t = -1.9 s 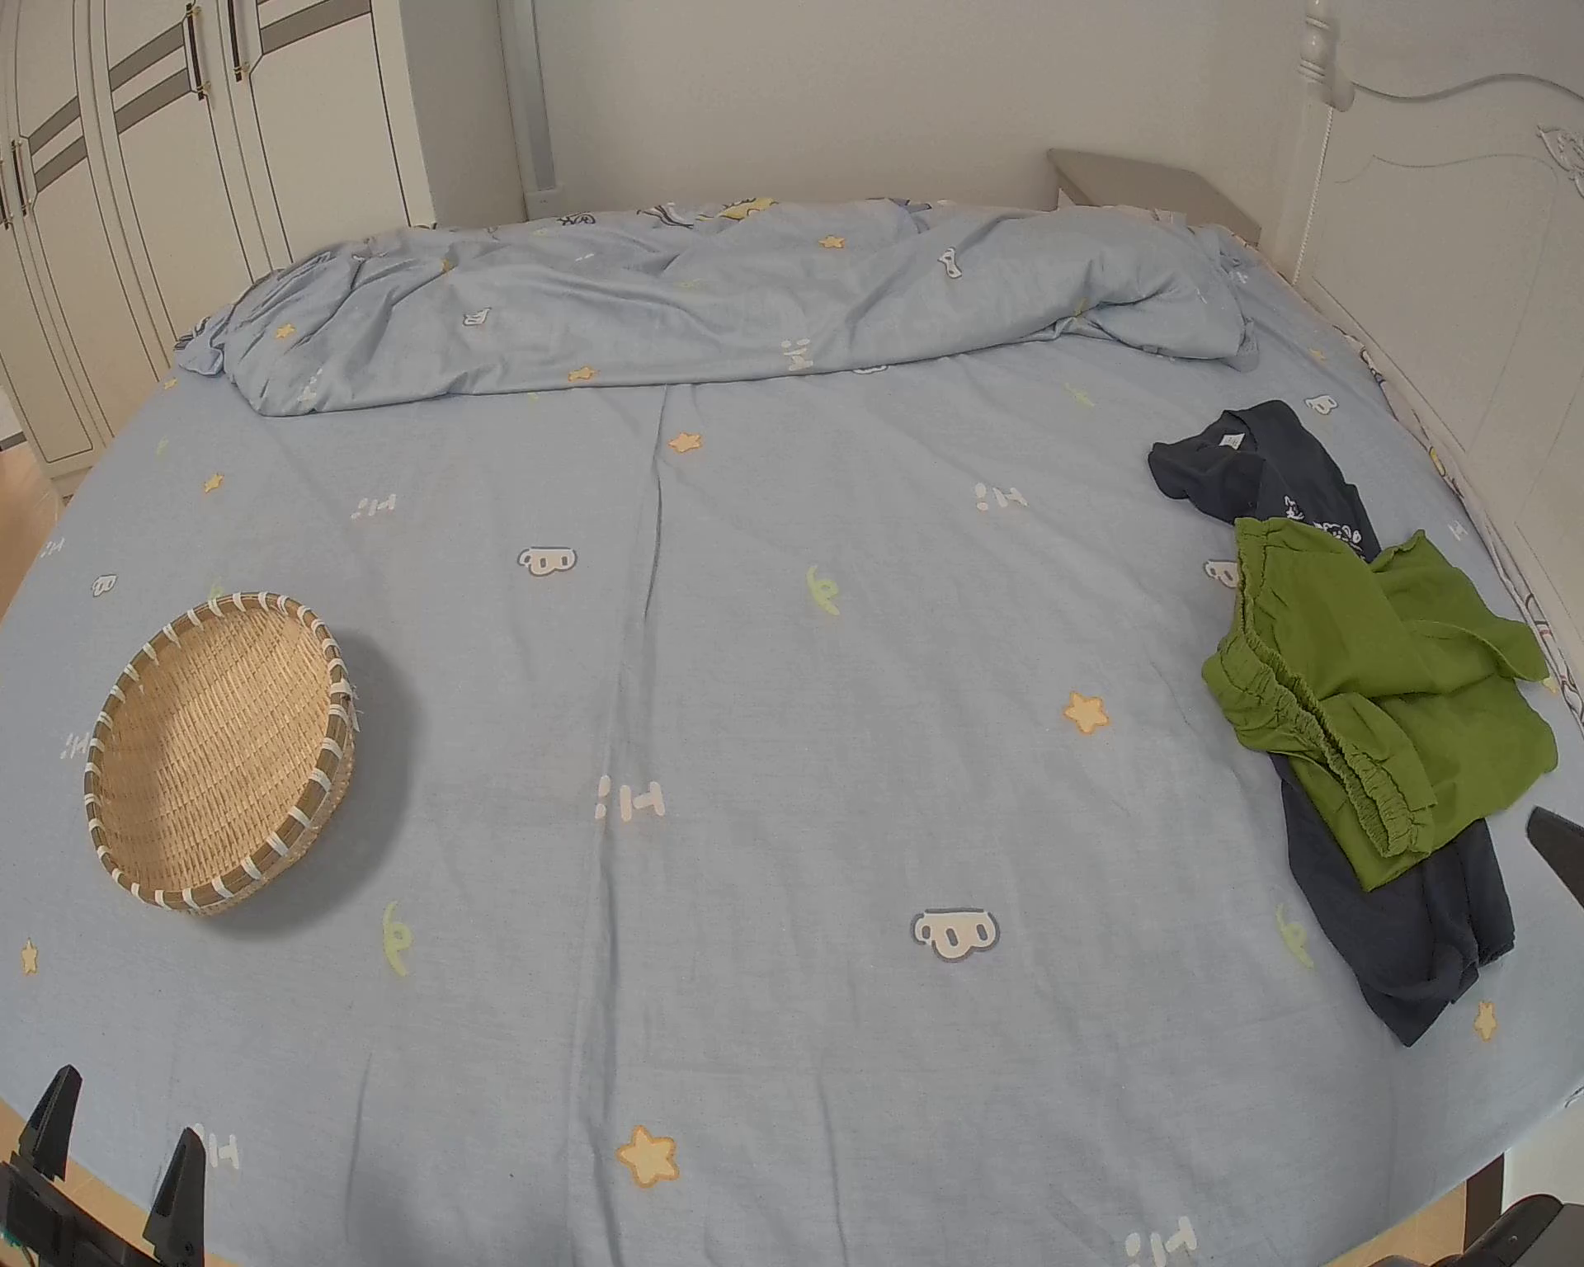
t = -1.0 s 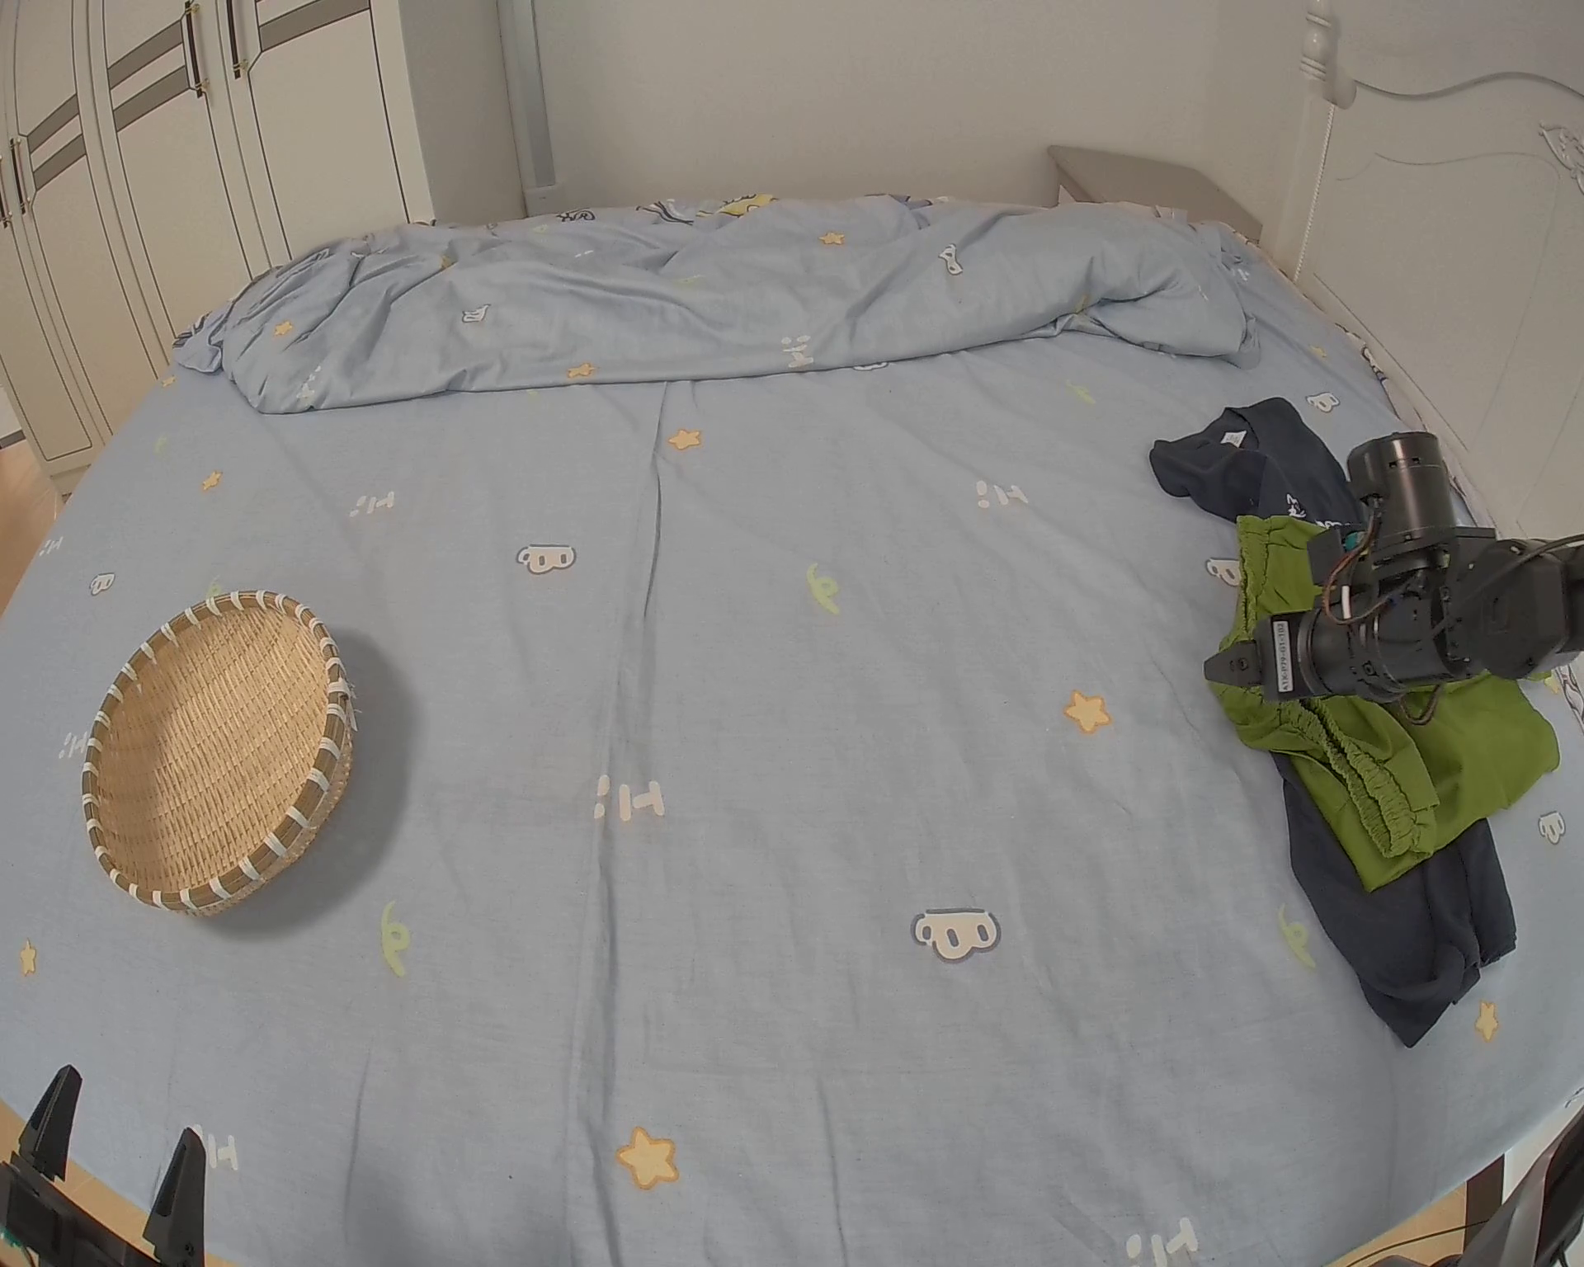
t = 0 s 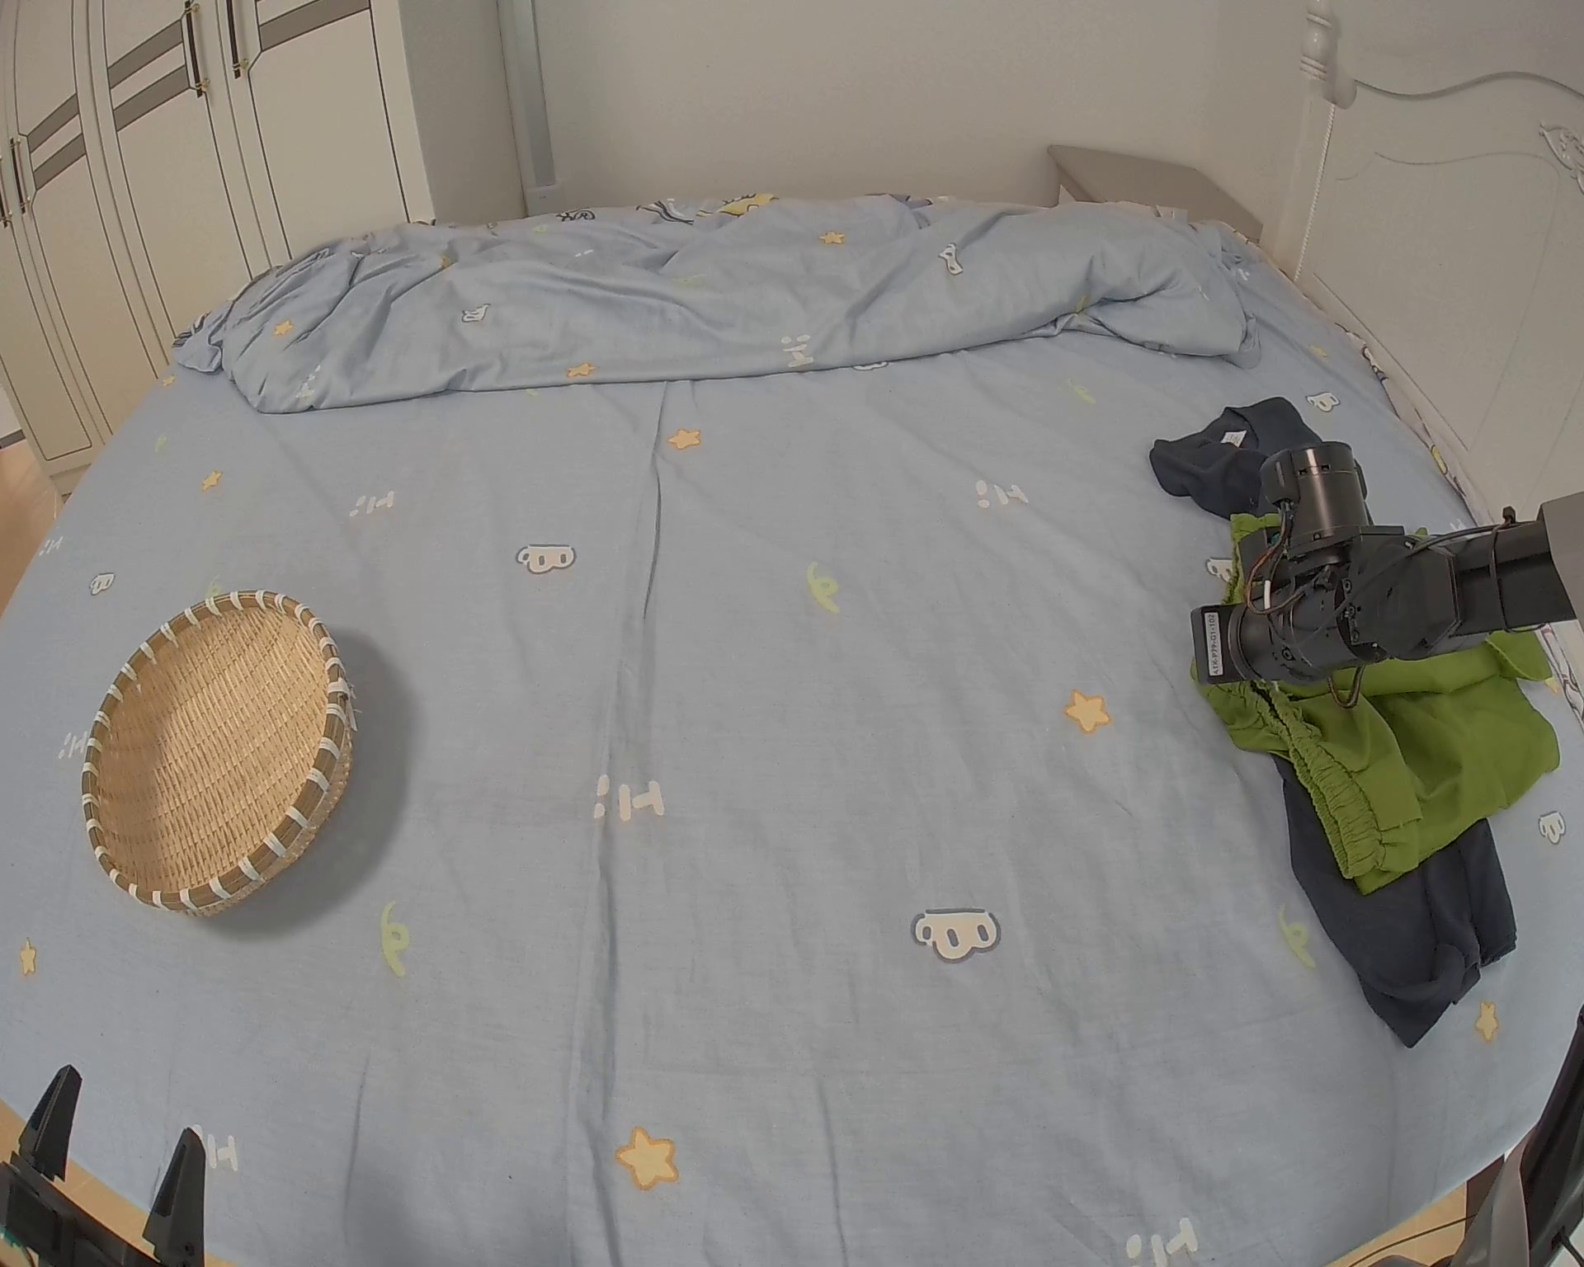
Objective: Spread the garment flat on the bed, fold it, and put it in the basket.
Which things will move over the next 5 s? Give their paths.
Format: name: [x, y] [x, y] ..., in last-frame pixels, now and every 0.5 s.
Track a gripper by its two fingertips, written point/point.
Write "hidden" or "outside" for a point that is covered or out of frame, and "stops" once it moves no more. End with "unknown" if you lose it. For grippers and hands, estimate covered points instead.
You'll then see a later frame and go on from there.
green shorts: [1374, 693] [1322, 724] [1153, 772] [991, 794] [940, 856] [916, 866] stops
robot's left gripper: [74, 1063]/[187, 1125] [74, 1063]/[187, 1125] [74, 1063]/[187, 1125] [74, 1063]/[187, 1125] [74, 1063]/[187, 1125] [74, 1063]/[187, 1125] [30, 1026]/[123, 1087] [138, 962]/[152, 1055] [450, 945]/[528, 975] [584, 988]/[671, 1009] [635, 955]/[729, 974]
robot's right gripper: [1206, 651]/[1216, 650] [1139, 678]/[1152, 679] [878, 707]/[895, 705] [648, 623]/[672, 621] [554, 721]/[721, 697] [648, 843]/[813, 804] [865, 833]/[1015, 806] [957, 787]/[1092, 776] [1045, 755]/[1161, 765] [1146, 764]/[1239, 782] [1164, 769]/[1254, 787]

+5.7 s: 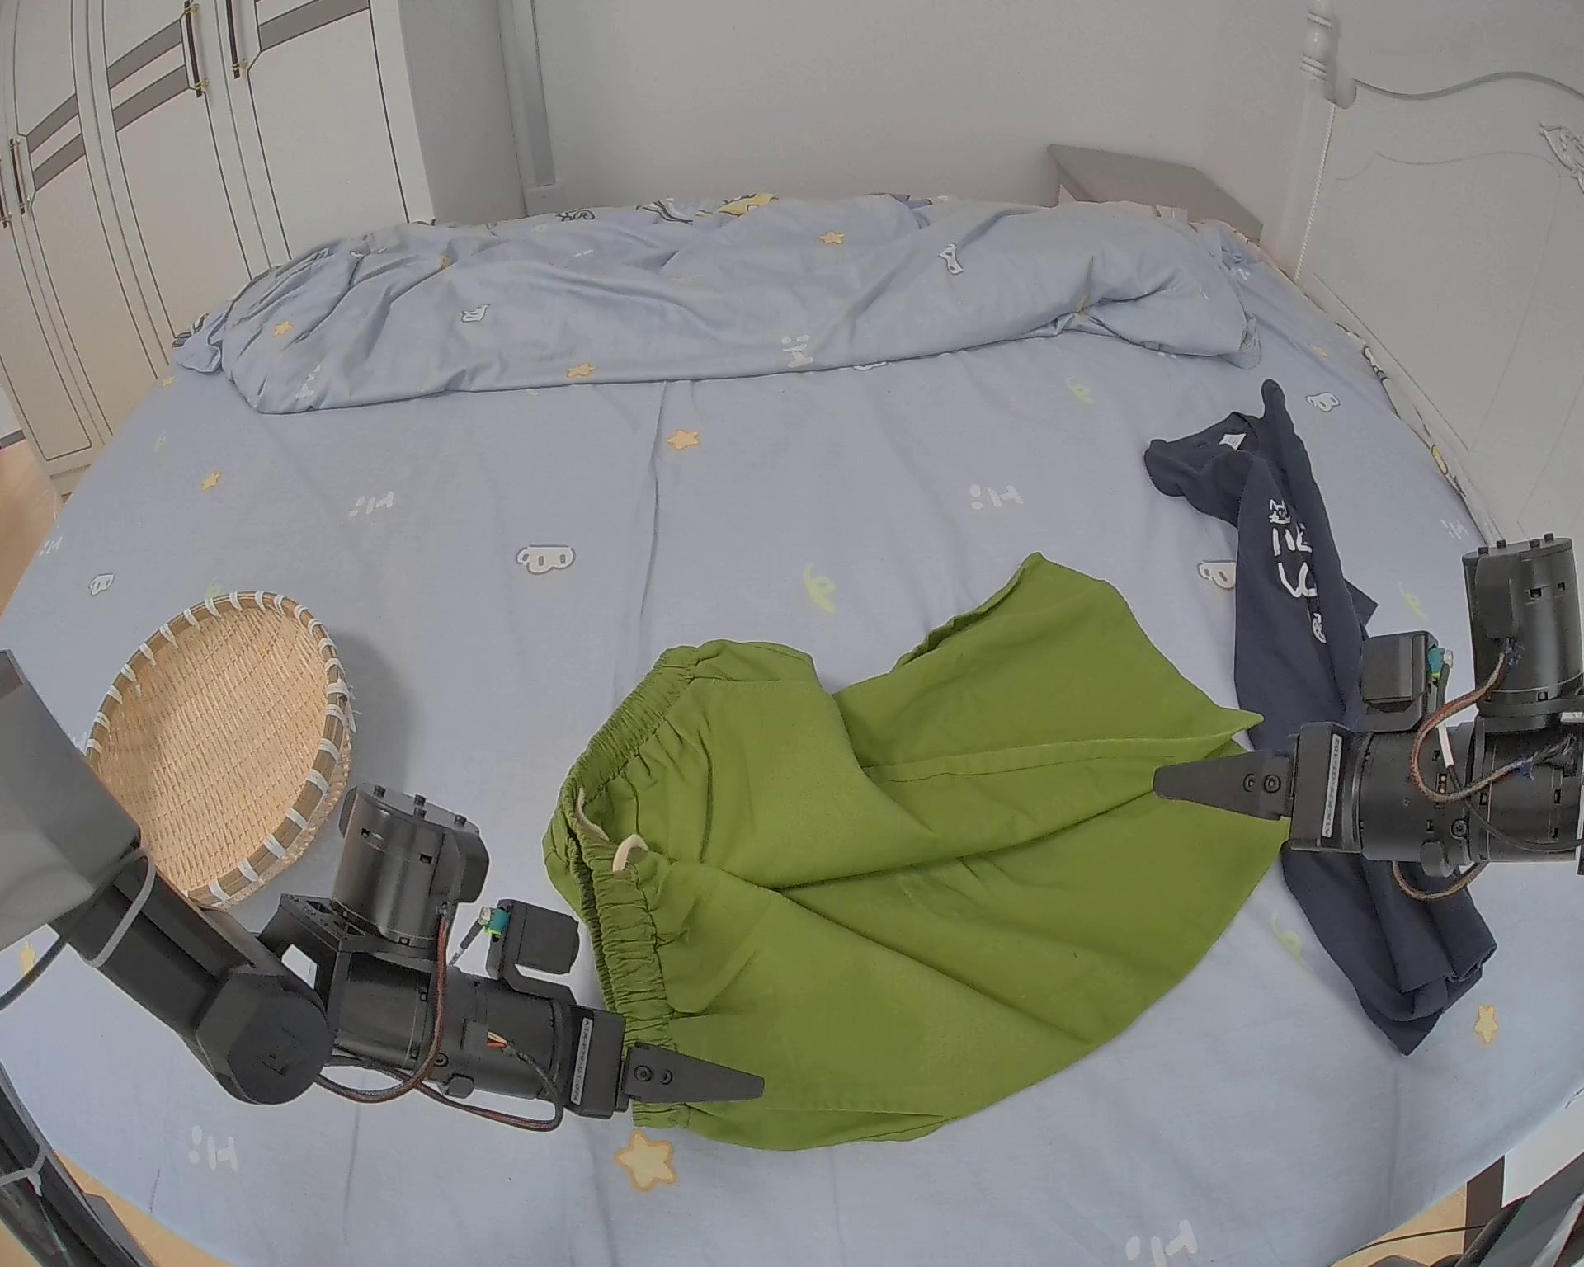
green shorts: [916, 869] [903, 859] [891, 849] [836, 863] [804, 869] [804, 869] [805, 872] [809, 888] [815, 947] [817, 1051] [821, 1080]
robot's left gripper: [668, 1047]/[758, 1073] [701, 1055]/[710, 1058] [579, 1006]/[588, 1003] [433, 1021]/[441, 1019] [418, 998]/[426, 995] [419, 995]/[426, 992] [416, 993]/[424, 990] [409, 985]/[416, 982] [385, 1068]/[393, 1067] [372, 1165]/[380, 1165] [386, 1213]/[403, 1214]
robot's right gripper: [1161, 781]/[1252, 797] [1160, 787]/[1251, 802] [1203, 761]/[1258, 811] [1213, 855]/[1268, 896] [1190, 903]/[1237, 933] [1168, 916]/[1215, 943] [1177, 935]/[1201, 948] [1214, 912]/[1218, 914] [1253, 997]/[1257, 999] [1271, 1163]/[1275, 1163] [1266, 1193]/[1270, 1192]

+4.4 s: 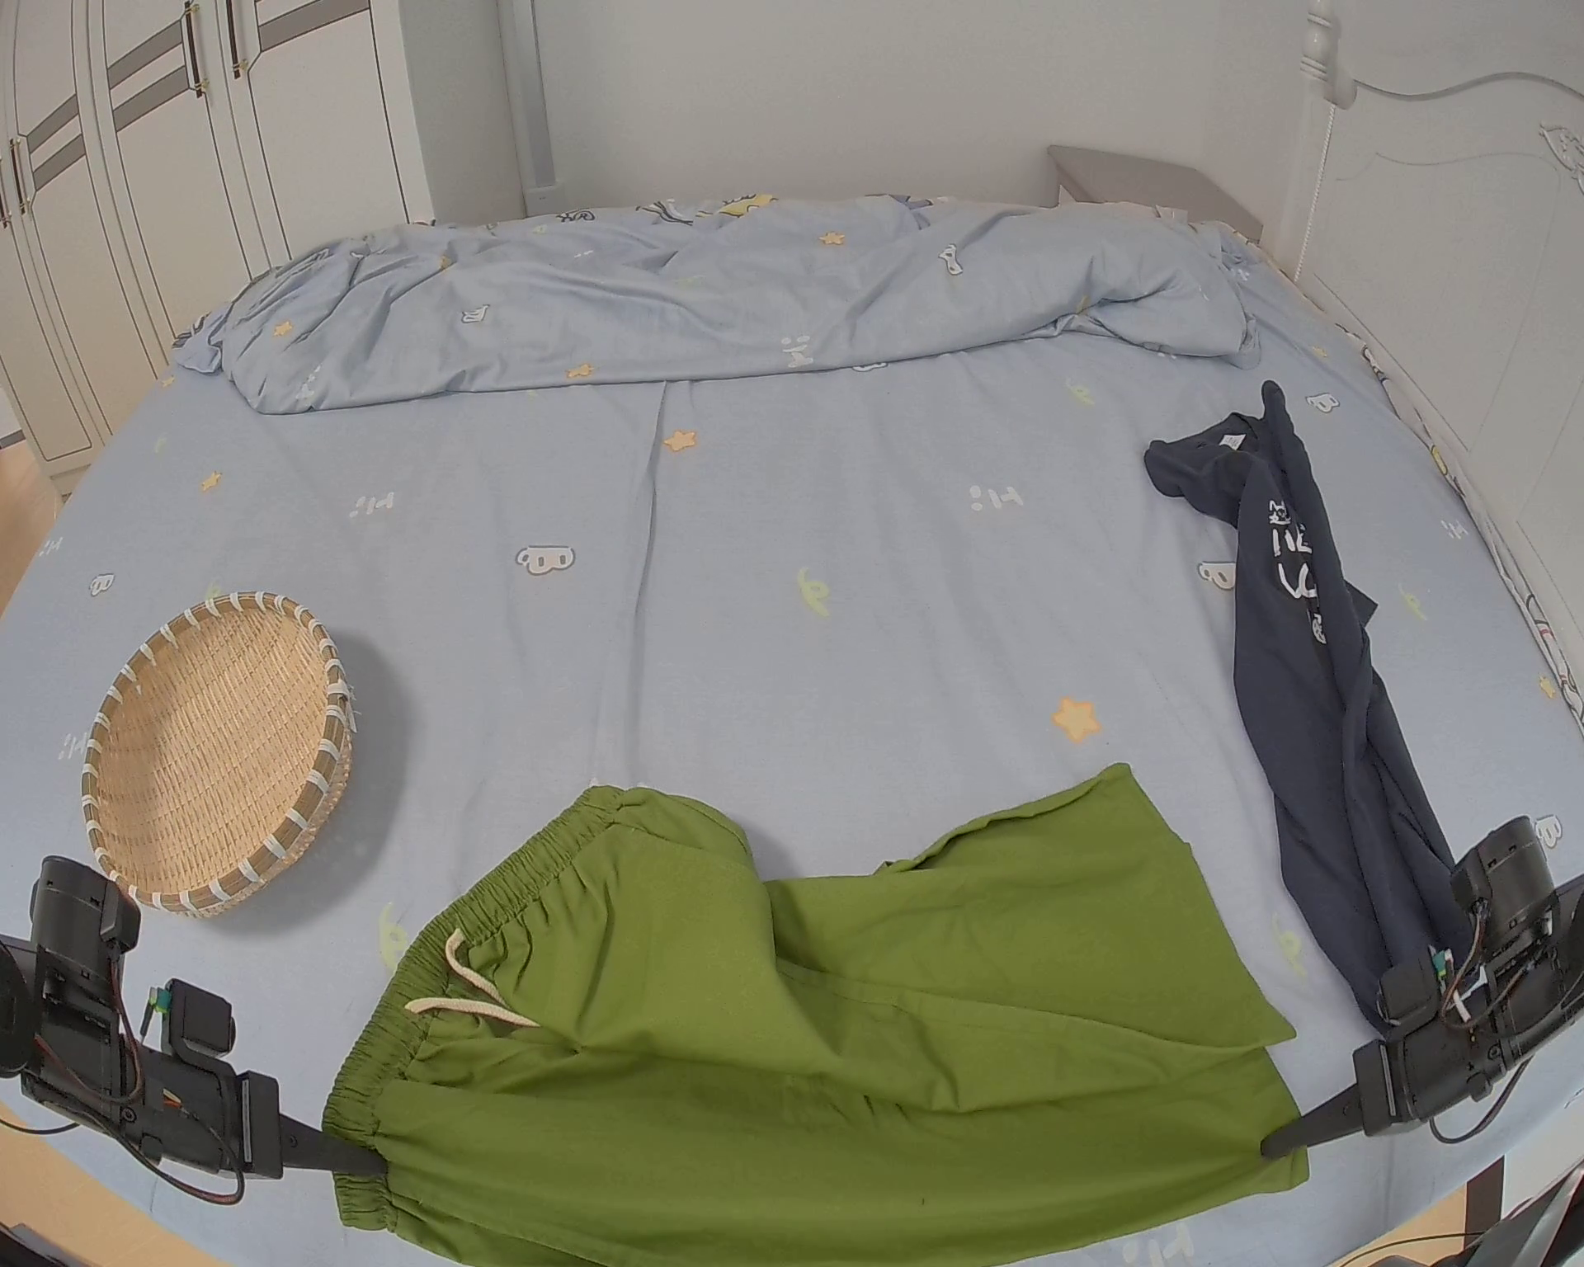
green shorts: [817, 1044] [819, 1079] [824, 1081] [824, 1081] [824, 1081] [824, 1081] [824, 1081] [814, 1064] [800, 1047] stops
robot's left gripper: [371, 1153]/[378, 1152] [387, 1209]/[395, 1209] [364, 1214]/[441, 1221] [311, 1006]/[390, 1014] [429, 788]/[516, 794] [534, 825]/[622, 835] [598, 867]/[617, 870] [548, 812]/[556, 813] [419, 748]/[426, 747] [443, 808]/[451, 808] [431, 780]/[438, 780]
robot's right gripper: [1271, 1147]/[1276, 1146] [1266, 1191]/[1271, 1191] [1230, 1196]/[1293, 1185] [1299, 955]/[1351, 956] [1306, 702]/[1354, 724] [1302, 714]/[1351, 734] [1303, 714]/[1352, 734] [1294, 718]/[1346, 740] [1263, 760]/[1319, 784] [1221, 890]/[1281, 899] [1193, 947]/[1254, 939]

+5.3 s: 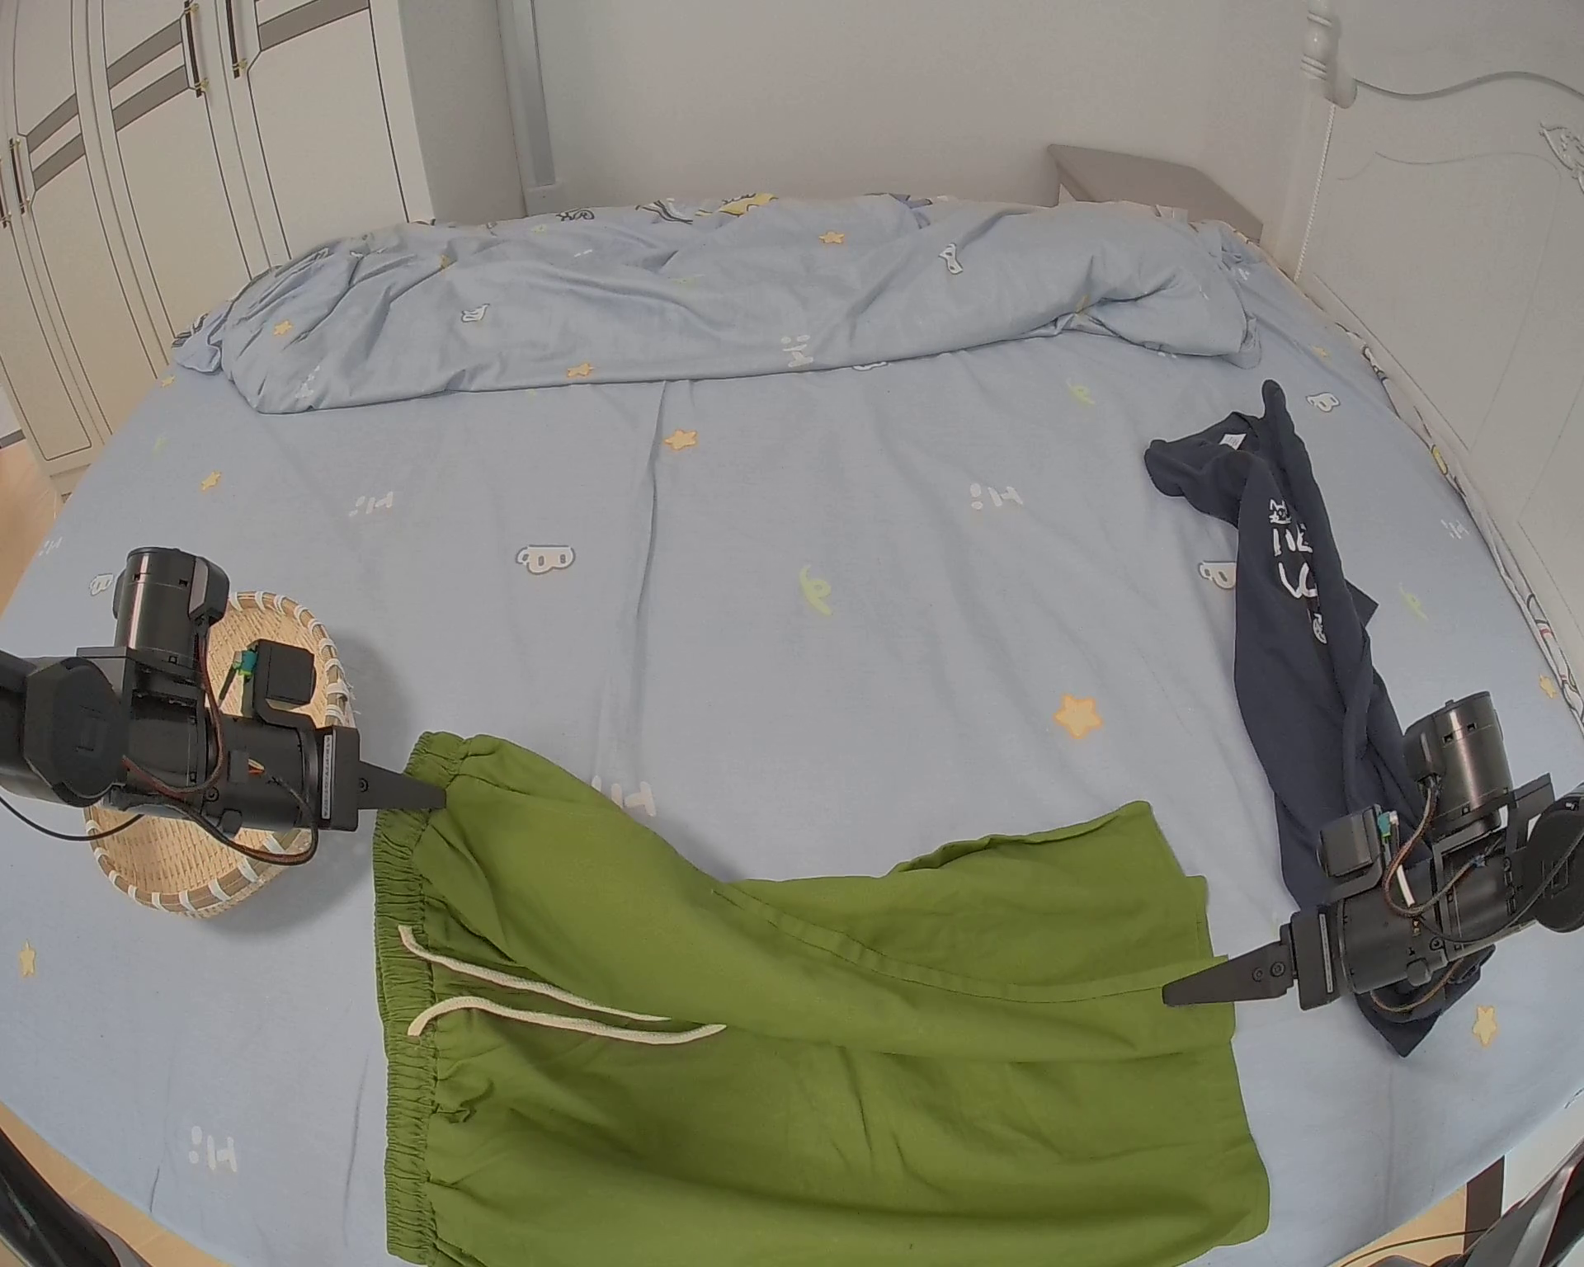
green shorts: [799, 1049] [798, 1048] [797, 1047] [801, 1019] [807, 973] [813, 937] [821, 946] [829, 955] [822, 940] [812, 925] [807, 917]
robot's left gripper: [432, 783]/[439, 783] [433, 785]/[440, 785] [430, 785]/[437, 784] [406, 762]/[413, 762] [396, 714]/[403, 713] [396, 719]/[403, 718] [402, 726]/[409, 725] [406, 728]/[413, 727] [407, 722]/[413, 721] [394, 704]/[401, 703] [398, 707]/[405, 706]
robot's right gripper: [1170, 995]/[1233, 978] [1152, 1024]/[1215, 1004] [1184, 1004]/[1188, 1003] [1183, 727]/[1188, 727] [1151, 525]/[1157, 526] [1138, 508]/[1145, 508] [1273, 654]/[1277, 653] [1278, 697]/[1283, 696] [1185, 605]/[1191, 606] [1131, 554]/[1137, 554] [1101, 559]/[1107, 559]

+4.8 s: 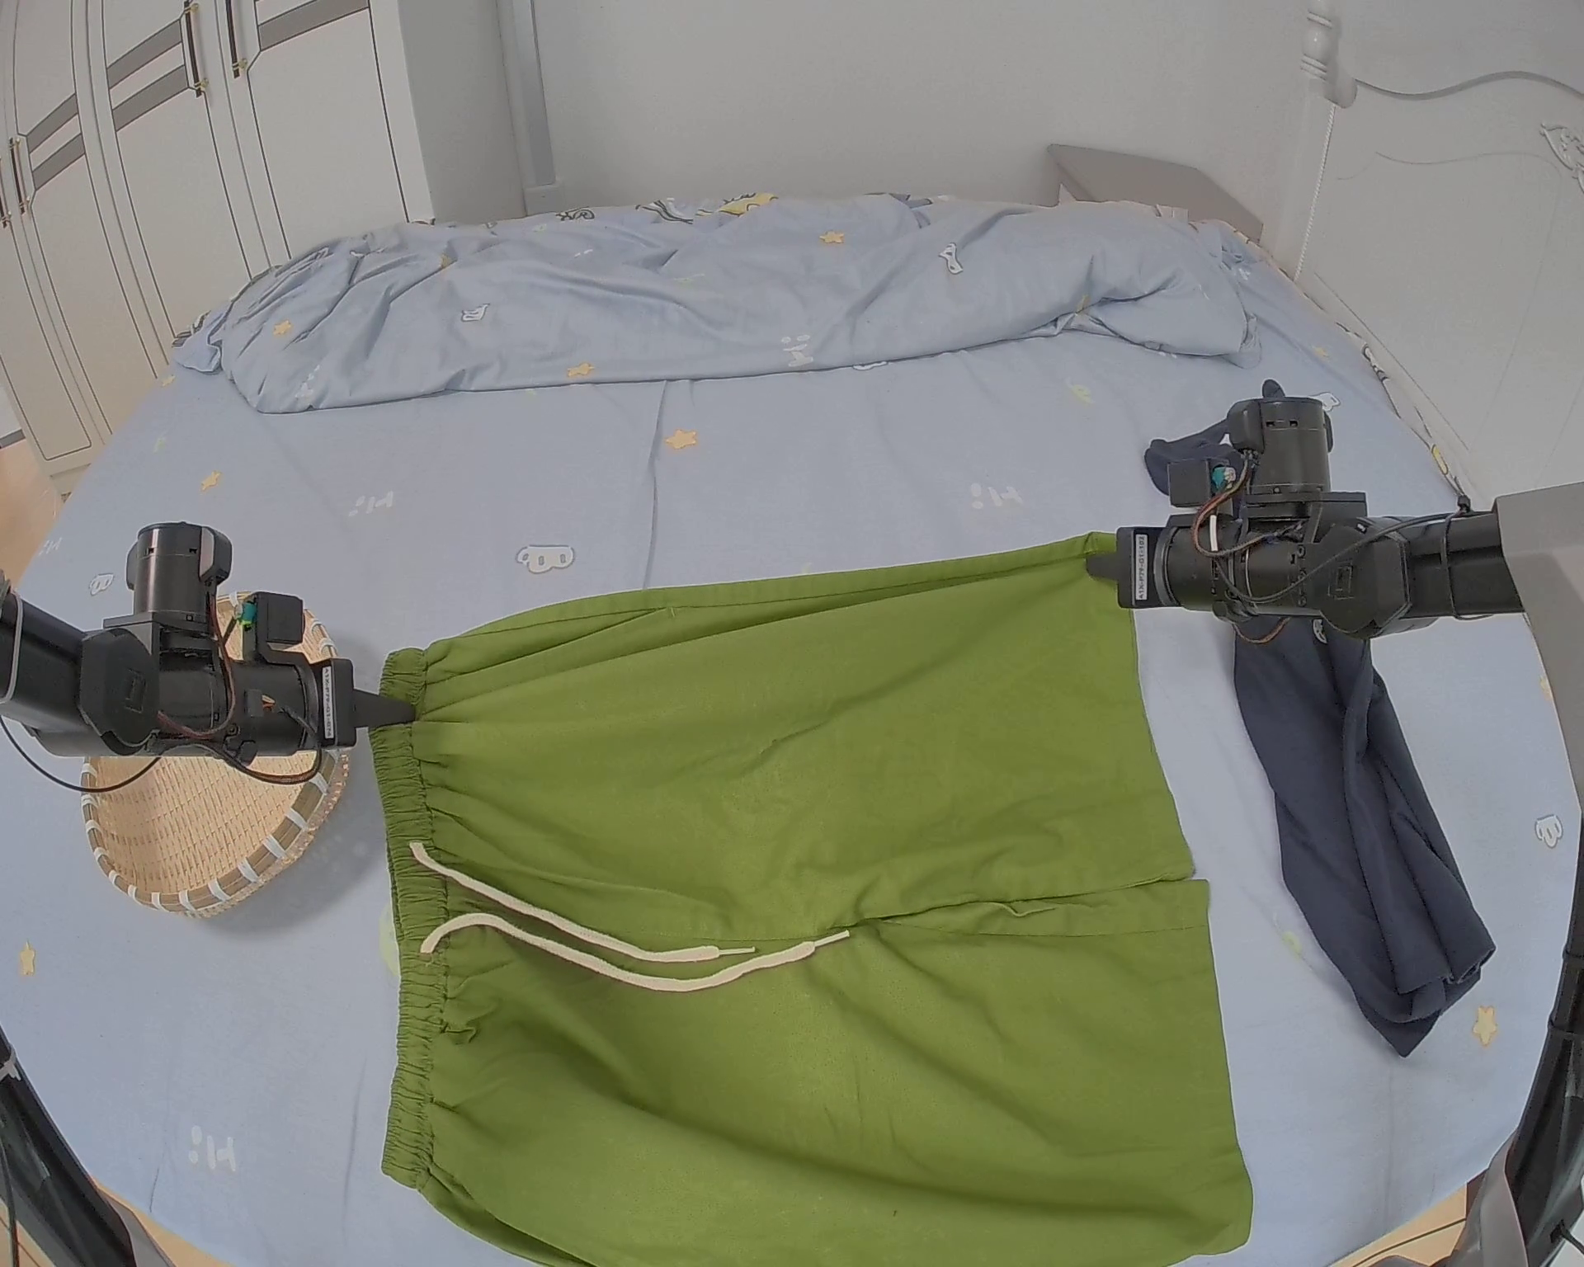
robot's left gripper: [393, 704]/[400, 703] [402, 703]/[409, 702] [386, 690]/[464, 683] [371, 743]/[452, 732] [342, 1041]/[422, 1039] [374, 1157]/[445, 1155] [383, 1163]/[458, 1157] [417, 1144]/[482, 1135] stops
robot's right gripper: [1109, 561]/[1115, 561] [1093, 559]/[1099, 559] [1049, 559]/[1136, 560] [1109, 606]/[1198, 625] [1189, 792]/[1272, 813] [1216, 837]/[1295, 853] stops

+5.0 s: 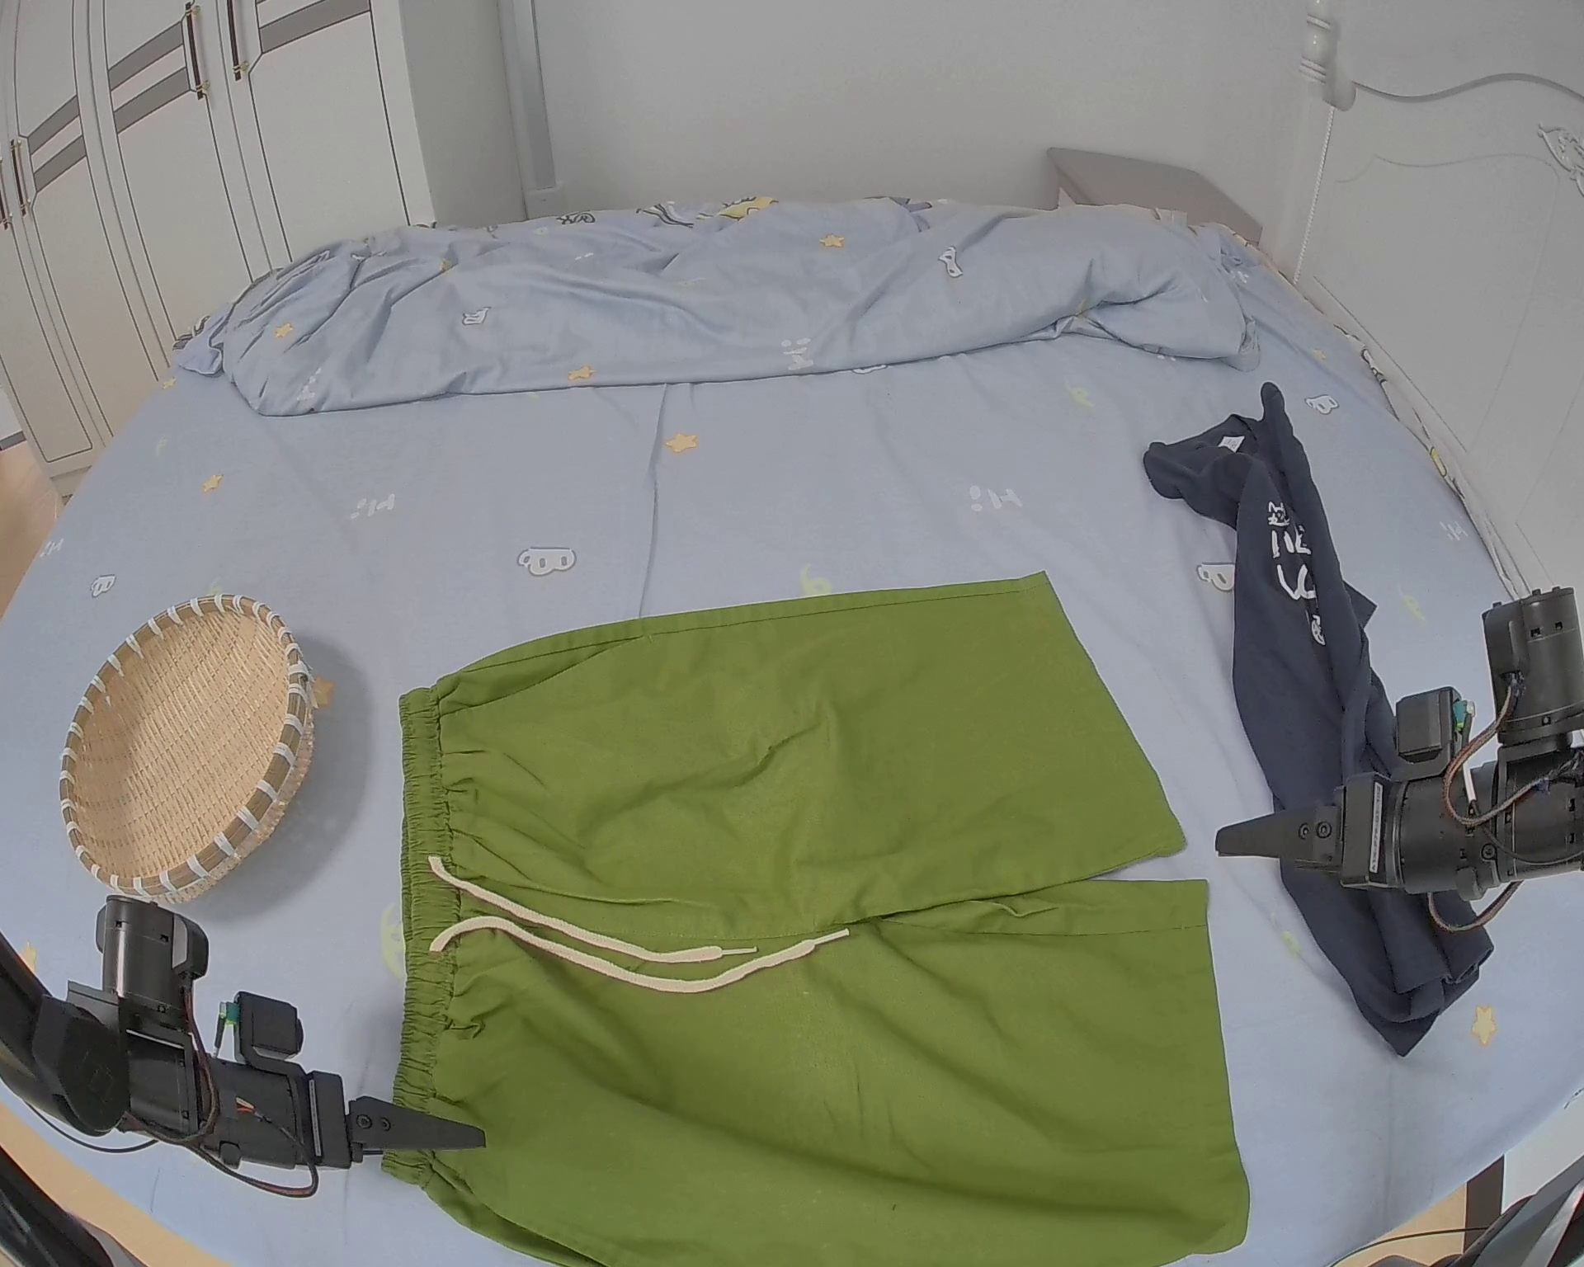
green shorts: [807, 928] [809, 929] [807, 933] [803, 933] [800, 933] [800, 933] [801, 933] [802, 933] [794, 915] [792, 828] [802, 765]
robot's left gripper: [419, 1133]/[478, 1127] [435, 1140]/[440, 1139] [402, 1152]/[408, 1151] [385, 1137]/[390, 1135] [377, 1127]/[383, 1125] [378, 1127]/[384, 1126] [379, 1128]/[385, 1127] [376, 1126]/[382, 1125] [385, 1108]/[391, 1107] [348, 894]/[354, 890] [365, 733]/[370, 728]
robot's right gripper: [1223, 842]/[1300, 857] [1222, 843]/[1300, 858] [1203, 994]/[1278, 994] [1185, 1163]/[1251, 1148] [1168, 1234]/[1234, 1210] outside/[1212, 1247] [1142, 1263]/[1201, 1239] [1195, 1242]/[1200, 1240] [1192, 1151]/[1197, 1150] [1162, 783]/[1168, 783] [1139, 561]/[1146, 564]

